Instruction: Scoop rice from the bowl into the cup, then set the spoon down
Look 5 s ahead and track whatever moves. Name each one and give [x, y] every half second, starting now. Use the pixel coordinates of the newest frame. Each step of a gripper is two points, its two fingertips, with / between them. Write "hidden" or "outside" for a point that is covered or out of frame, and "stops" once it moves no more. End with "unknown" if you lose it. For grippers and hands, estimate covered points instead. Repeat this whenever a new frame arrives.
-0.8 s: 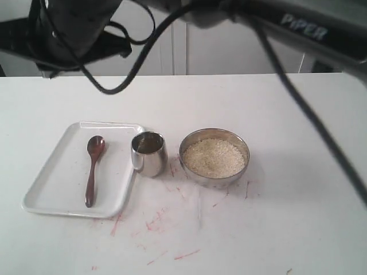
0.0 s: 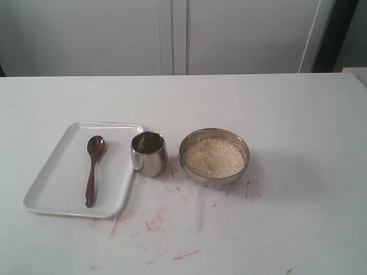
robot's right gripper: outside outside outside outside outside outside outside outside [320, 252]/[320, 252] [310, 262]/[310, 262] [307, 270]/[307, 270]

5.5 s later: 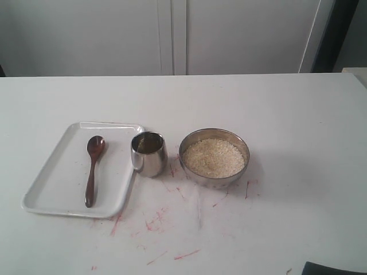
robot's right gripper: outside outside [311, 263]/[311, 263] [341, 225]/[342, 225] outside outside outside stops

